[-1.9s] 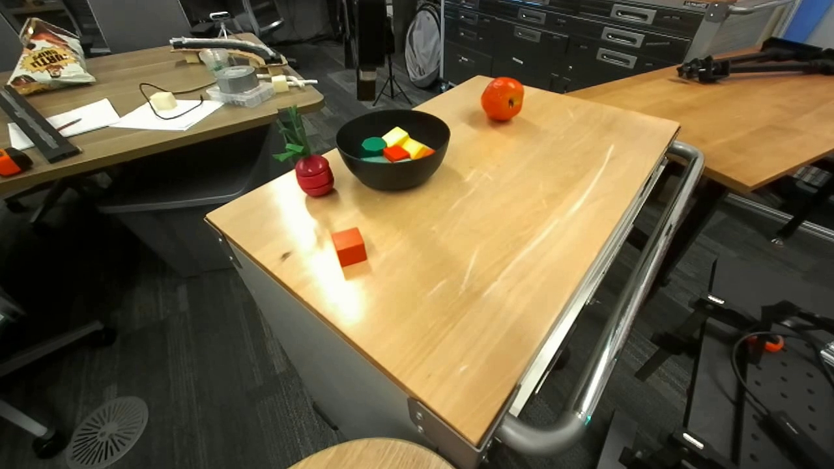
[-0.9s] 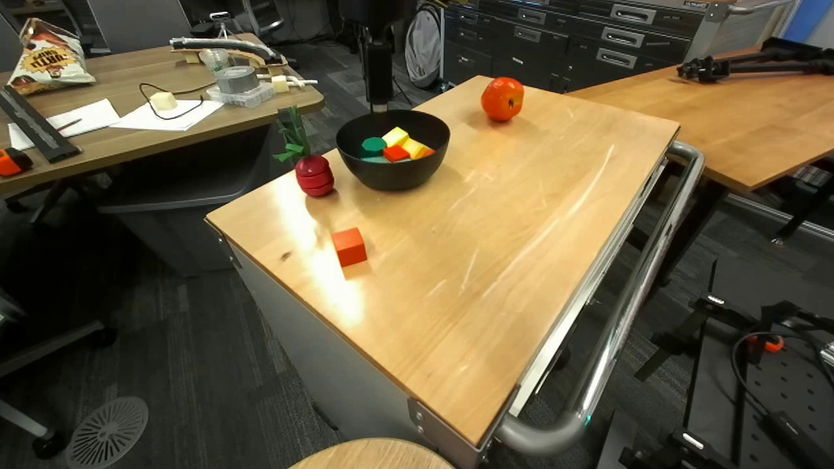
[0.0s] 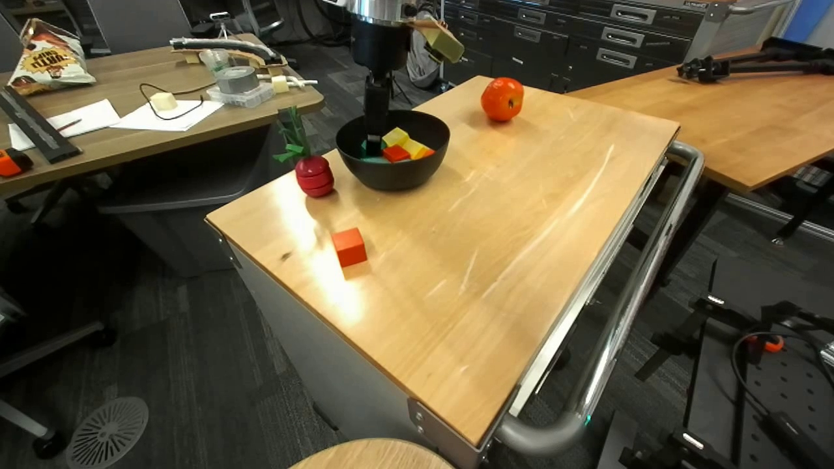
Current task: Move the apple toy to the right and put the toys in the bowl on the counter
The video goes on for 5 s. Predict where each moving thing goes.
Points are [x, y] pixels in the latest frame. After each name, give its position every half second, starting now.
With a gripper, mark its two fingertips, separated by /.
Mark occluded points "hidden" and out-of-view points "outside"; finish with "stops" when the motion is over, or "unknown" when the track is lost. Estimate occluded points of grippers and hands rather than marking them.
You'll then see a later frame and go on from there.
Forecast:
green octagonal block: [374, 150] [370, 149] [370, 147] [369, 145] [367, 117] [384, 79] [423, 110] [429, 165] [427, 201] [421, 215] [420, 219]
gripper: [375, 133]/[374, 157] [368, 132]/[368, 157] [366, 138]/[368, 166] [369, 150]/[369, 166] [366, 125]/[367, 140] [373, 69]/[388, 84] [420, 113]/[449, 125] [417, 170]/[444, 183] [417, 204]/[441, 218] [396, 190]/[429, 213] [369, 108]/[399, 144]

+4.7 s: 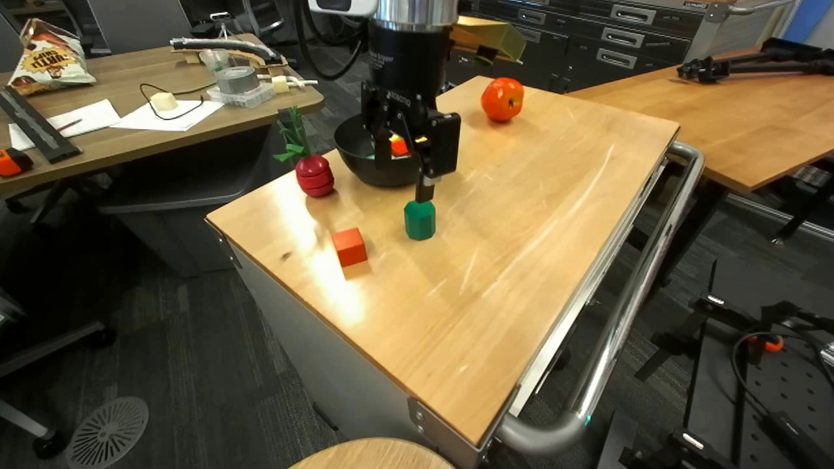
yellow cube block: [388, 141] [388, 141] [388, 141] [388, 141] [386, 141] [383, 140] [377, 138] [357, 134] [419, 128] [481, 124] [519, 144]
red block: [400, 151] [400, 151] [400, 151] [400, 151] [400, 152] [399, 152] [394, 150] [383, 144] [451, 134] [518, 127] [551, 150]
yellow pentagonal block: [414, 143] [414, 143] [414, 143] [414, 143] [414, 144] [414, 144] [413, 143] [401, 150] [397, 150] stops
flat orange block: hidden hidden [422, 150] [422, 150] [422, 151] [422, 150] [419, 150] [408, 156] stops
teal hexagonal block: [380, 160] [380, 160] [380, 160] [380, 160] [377, 159] [374, 158] [370, 156] [350, 158] [358, 160] [365, 162] [365, 162]
gripper: [384, 171]/[422, 200] [375, 84]/[397, 121] [379, 99]/[386, 131] [386, 110]/[392, 142] [393, 128]/[397, 160] [388, 132]/[393, 166] [386, 137]/[394, 169] [358, 129]/[367, 155] [382, 95]/[401, 114] [491, 127]/[519, 141] [524, 143]/[542, 164]

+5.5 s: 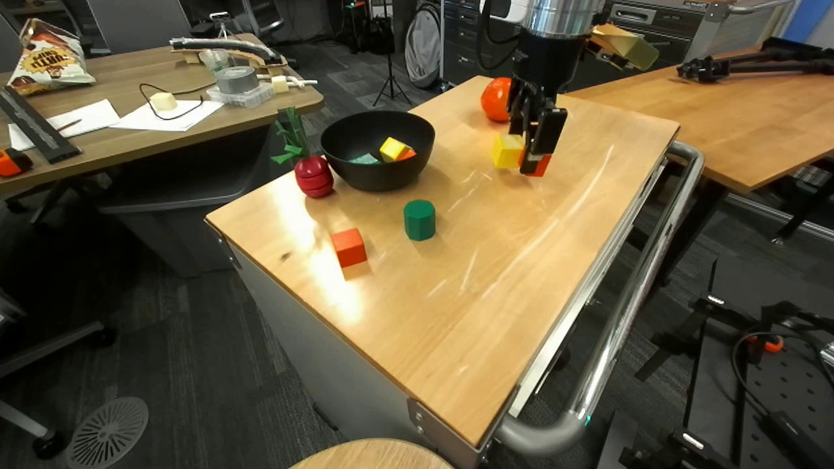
yellow pentagonal block: [394, 150] [394, 150] [394, 150] [394, 150] [394, 150] [394, 150] [393, 149] [389, 149] [381, 141] [383, 99] [423, 101]
flat orange block: [405, 156] [405, 156] [405, 156] [405, 156] [405, 156] [405, 156] hidden hidden [399, 146] [410, 114] [451, 119]
gripper: [512, 149]/[526, 173] [500, 136]/[517, 167] [464, 59]/[482, 97] [365, 41]/[383, 86] [372, 59]/[391, 103] [384, 108]/[403, 141] [385, 140]/[401, 170] [384, 154]/[402, 184] [378, 153]/[393, 177] [368, 104]/[386, 131] [409, 93]/[439, 118]

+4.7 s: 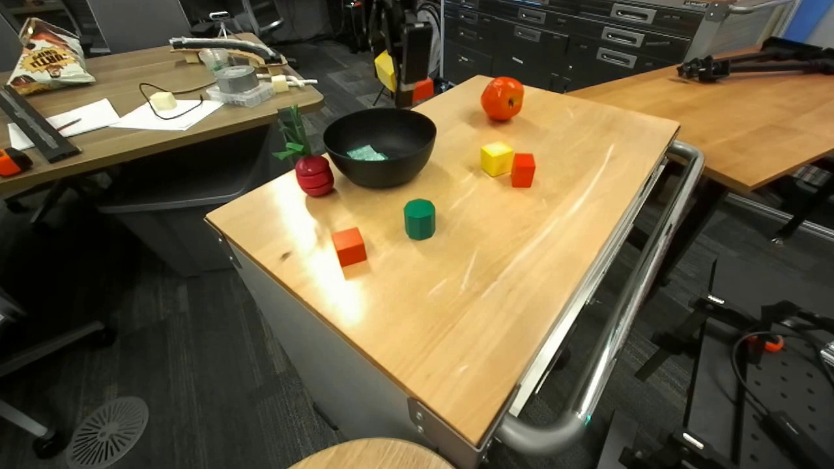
yellow pentagonal block: [388, 70] [454, 127] [496, 169] [502, 191] [492, 202] [485, 202] stops
flat orange block: [418, 90] [480, 144] [523, 188] [528, 212] [513, 229] stops
gripper: [382, 79]/[402, 107] [440, 135]/[474, 157] [496, 188]/[520, 213] [493, 198]/[511, 223] [484, 176]/[501, 208] [463, 119]/[479, 155] [394, 46]/[407, 85] [367, 76]/[382, 105] [362, 87]/[377, 114] [366, 140]/[381, 165] [363, 163]/[374, 186]

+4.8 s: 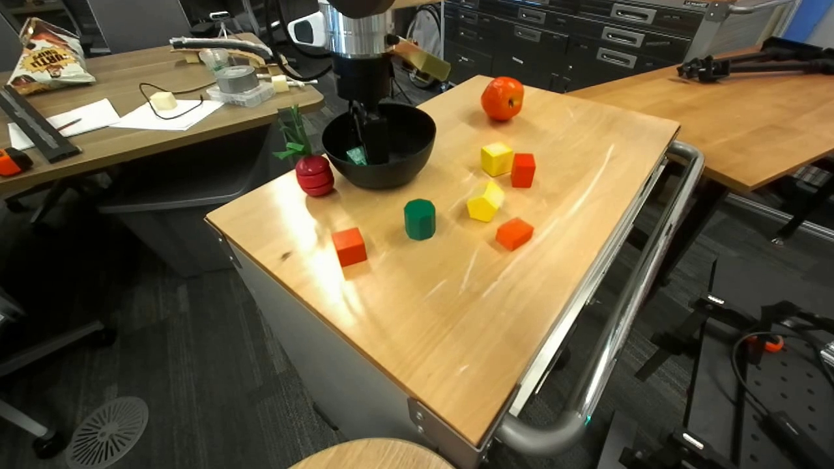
teal hexagonal block: [361, 158] [367, 141] [373, 124] [380, 114] [413, 198] [438, 265] [432, 269] [426, 273] stops
teal cube block: hidden hidden hidden [399, 122] [435, 208] [463, 279] [457, 288] [452, 297] stops
gripper: [364, 160]/[377, 185] [365, 162]/[372, 181] [367, 146]/[373, 165] [380, 115]/[394, 134] [423, 193]/[461, 219] [430, 276]/[469, 309] [420, 279]/[460, 322] [406, 143]/[440, 187] [450, 34]/[494, 59] [453, 27]/[499, 49] [466, 35]/[504, 54]

